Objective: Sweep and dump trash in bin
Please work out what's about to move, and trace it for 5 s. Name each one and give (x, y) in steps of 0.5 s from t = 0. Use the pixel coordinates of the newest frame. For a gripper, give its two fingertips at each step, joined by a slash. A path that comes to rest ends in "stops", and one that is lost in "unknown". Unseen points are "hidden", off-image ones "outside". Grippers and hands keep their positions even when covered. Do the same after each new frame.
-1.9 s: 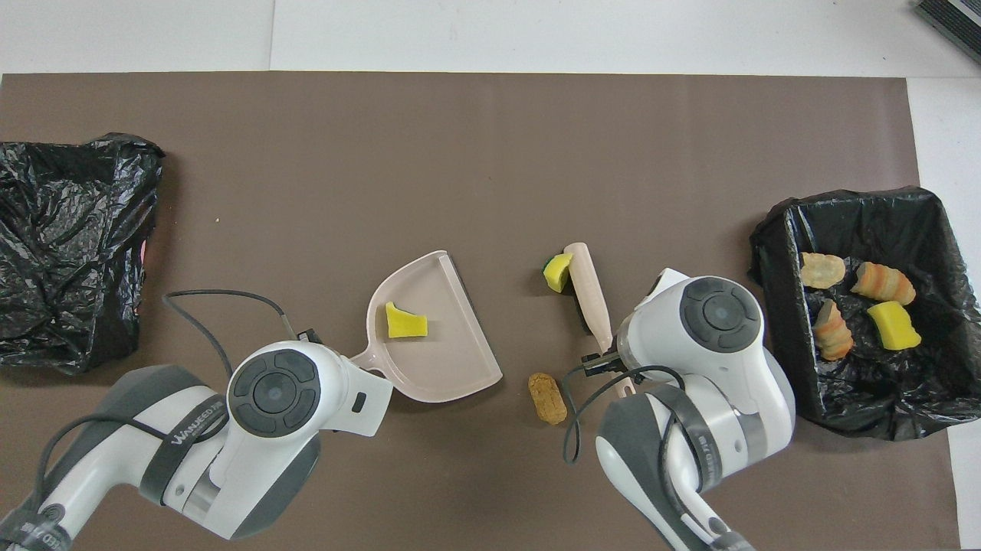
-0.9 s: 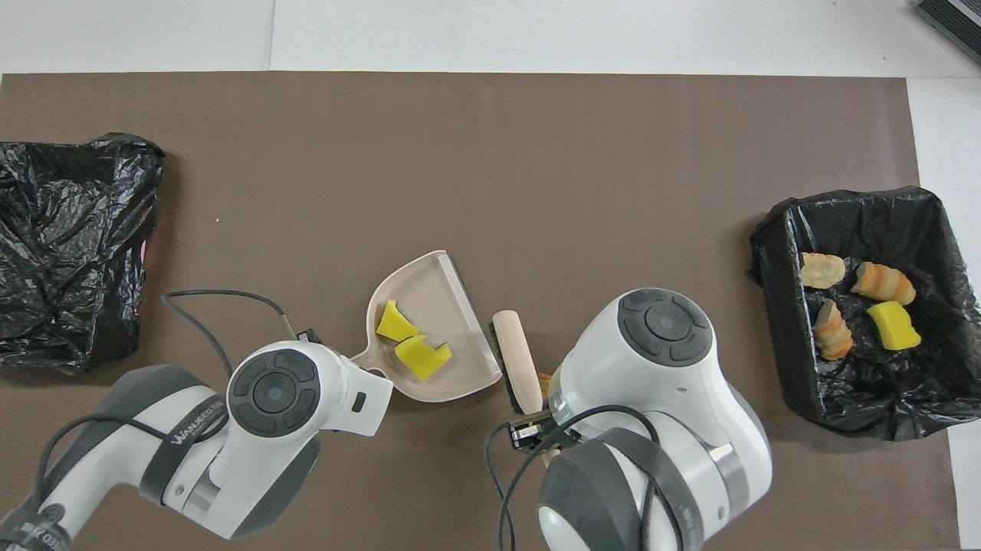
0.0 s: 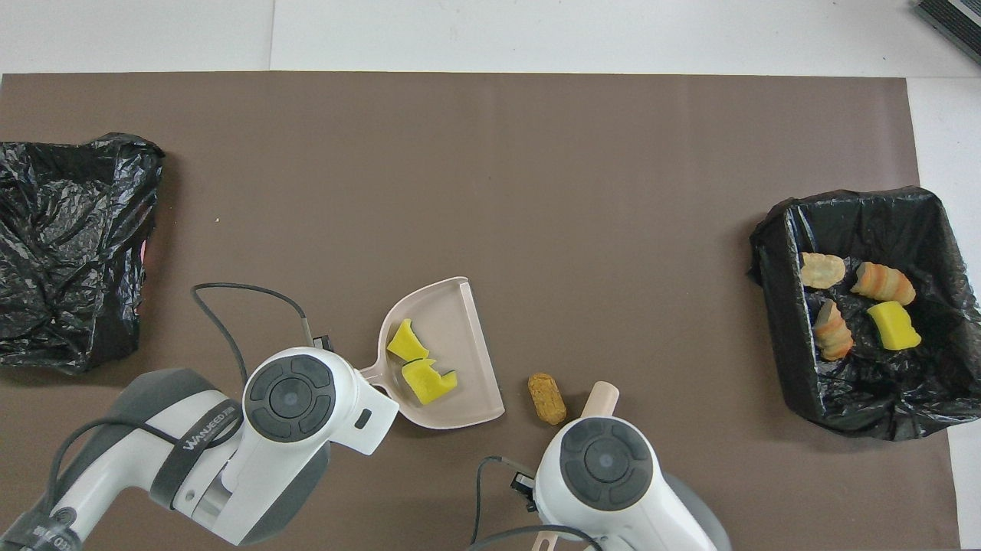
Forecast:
beige dustpan: (432, 357) (432, 357) (431, 352) (424, 334) (365, 291) (247, 245) (104, 216) (22, 225) (10, 270) (6, 307) (4, 313)
beige hand brush: (578, 464) (526, 446) (493, 430) (514, 411) (526, 411) (489, 449) (467, 474) stops
yellow sponge piece: (406, 341) (409, 340) (407, 336) (394, 321) (331, 282) (212, 239) hidden hidden hidden hidden hidden
yellow and green sponge piece: (429, 381) (419, 380) (412, 377) (407, 364) (350, 325) (233, 283) (86, 255) (9, 243) hidden hidden hidden
brown nugget: (546, 398) (483, 371) (440, 345) (428, 322) (368, 278) (251, 231) (95, 200) (8, 188) hidden hidden hidden
robot's left gripper: (339, 395)/(334, 375) (339, 395)/(334, 375) (339, 395)/(333, 376) (337, 392)/(328, 375) (291, 354)/(279, 338) (141, 332)/(127, 315) (9, 309)/outside outside outside outside outside
robot's right gripper: (568, 514)/(552, 505) (534, 494)/(519, 490) (504, 477)/(489, 483) (546, 461)/(529, 466) (568, 455)/(550, 460) (500, 506)/(483, 508) (480, 527)/(464, 528) (503, 504)/(453, 505) (573, 439)/(500, 450) (687, 347)/(612, 370) (824, 287)/(748, 313)

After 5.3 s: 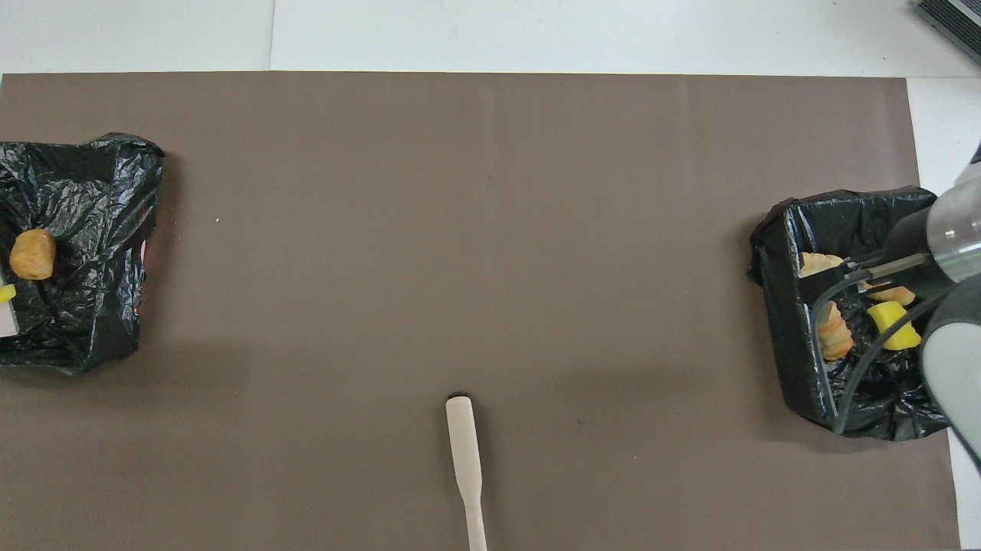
beige dustpan: (3, 315) hidden hidden hidden (26, 224) (112, 194) (291, 221) (412, 243) (467, 257) (474, 255) (478, 255)
yellow sponge piece: hidden (5, 228) (7, 231) (6, 242) (6, 275) (6, 275) hidden (6, 272) stops
yellow and green sponge piece: (5, 292) (36, 247) (37, 245) (37, 245) hidden (37, 245) hidden (37, 245) stops
brown nugget: (32, 254) (85, 244) (87, 243) (87, 243) (87, 243) (87, 243) hidden (87, 243) stops
robot's left gripper: outside outside outside outside outside (18, 307)/outside (279, 321)/(255, 317) (436, 334)/(415, 332) (464, 339)/(444, 337) (468, 326)/(448, 324) (476, 328)/(456, 326)
robot's right gripper: (889, 270)/(809, 291) (961, 258)/(873, 262) (971, 282)/(883, 282) (965, 281)/(877, 283) (963, 281)/(876, 283) (963, 281)/(876, 283) (963, 281)/(875, 282) (960, 287)/(873, 290) (973, 275)/(885, 276) stops

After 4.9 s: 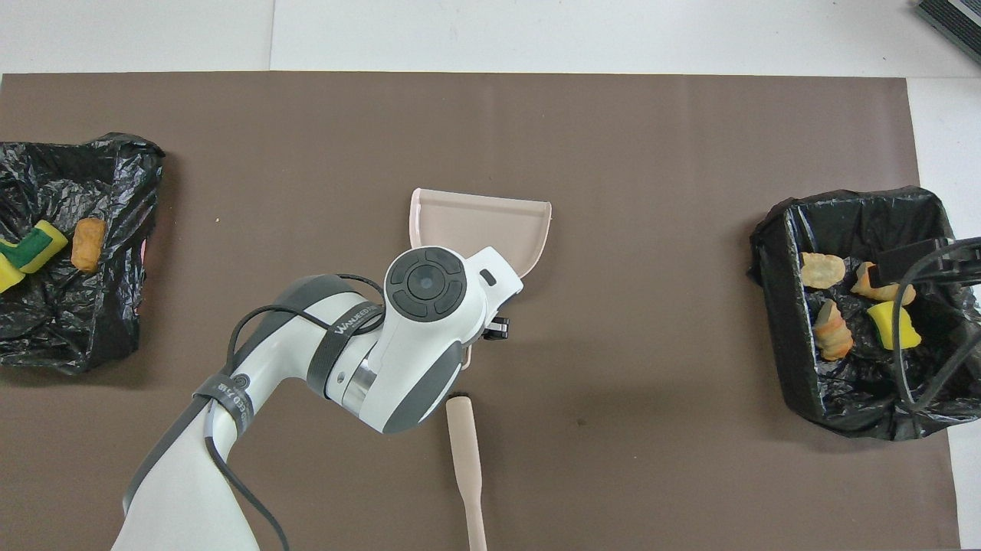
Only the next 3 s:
robot's left gripper: (475, 330)/(456, 329) (459, 299)/(408, 298) (322, 282)/(251, 285) (188, 286)/(112, 285) (86, 295)/outside (84, 275)/outside (83, 258)/outside

